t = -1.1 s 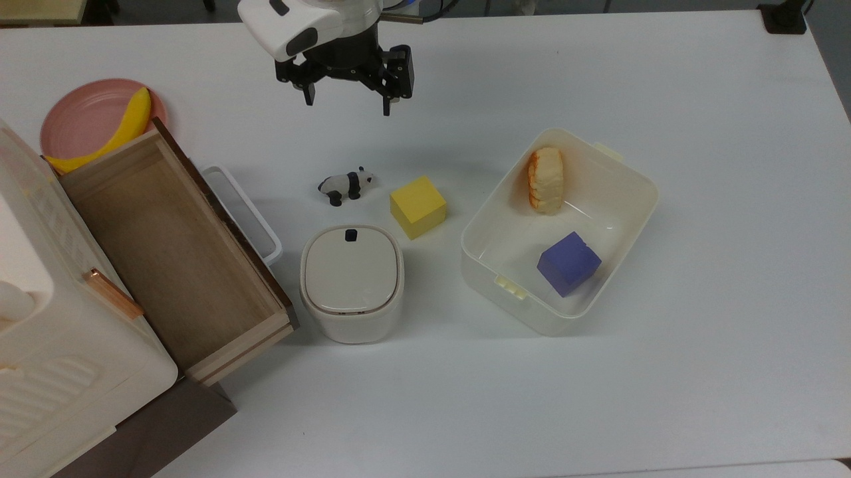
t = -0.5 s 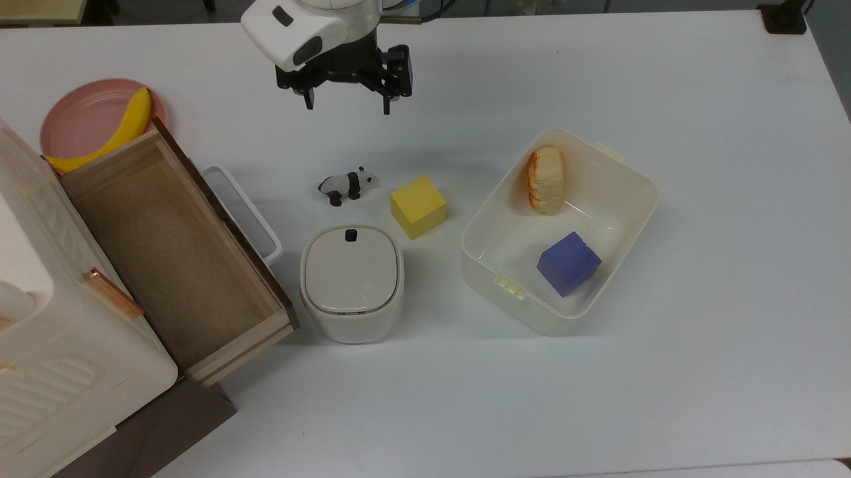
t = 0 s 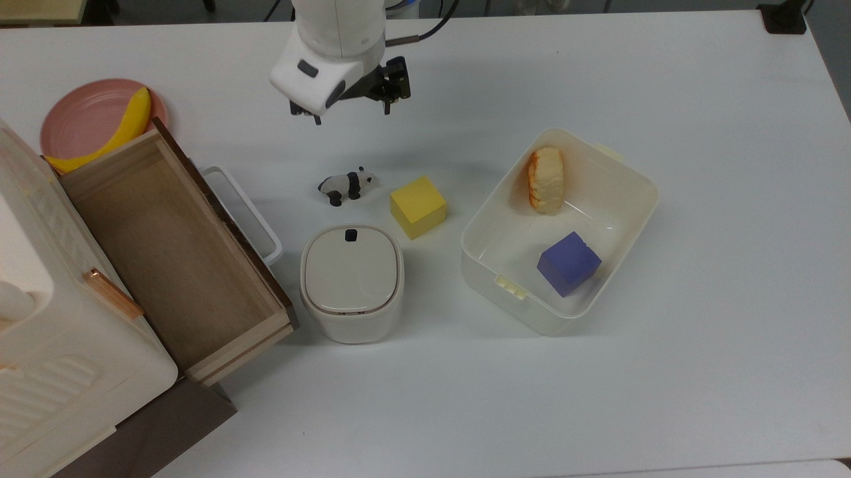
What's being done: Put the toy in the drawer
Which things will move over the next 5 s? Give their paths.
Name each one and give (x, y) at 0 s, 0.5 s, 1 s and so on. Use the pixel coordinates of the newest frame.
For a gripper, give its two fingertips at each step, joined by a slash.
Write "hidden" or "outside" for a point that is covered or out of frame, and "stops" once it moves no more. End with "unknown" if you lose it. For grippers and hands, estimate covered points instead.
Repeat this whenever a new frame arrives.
black and white panda toy: (346, 186) (346, 186) (346, 186) (346, 186) (345, 186) (346, 189) (357, 194) (362, 188) (359, 179) (307, 167) (206, 177)
gripper: (321, 118)/(383, 109) (318, 168)/(365, 148) (318, 184)/(360, 160) (316, 185)/(363, 161) (318, 191)/(367, 170) (323, 199)/(372, 182) (343, 198)/(362, 191) (352, 195)/(352, 195) (350, 189)/(350, 189) (312, 185)/(312, 185) (192, 204)/(192, 204)

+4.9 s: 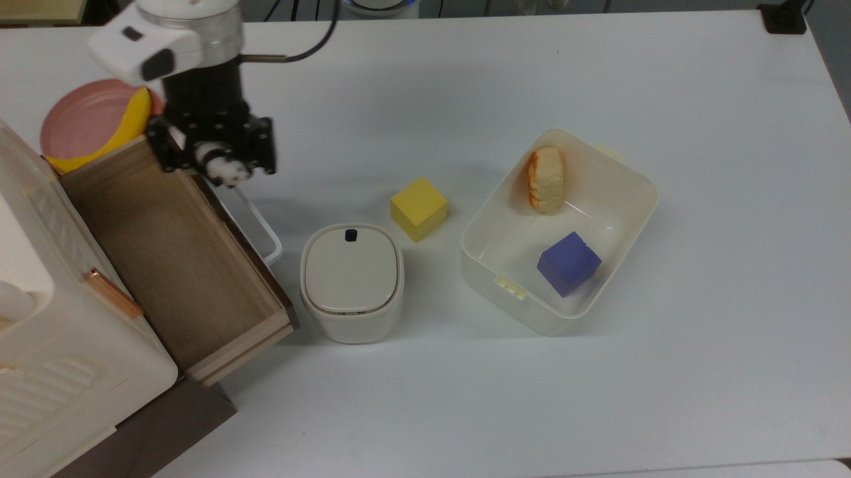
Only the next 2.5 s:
black and white panda toy: (221, 162) (169, 215) (178, 235) stops
gripper: (225, 188)/(225, 188) (162, 228)/(178, 230) (128, 218)/(200, 227) (159, 207)/(232, 215) (253, 140)/(325, 144) (316, 116)/(387, 114)

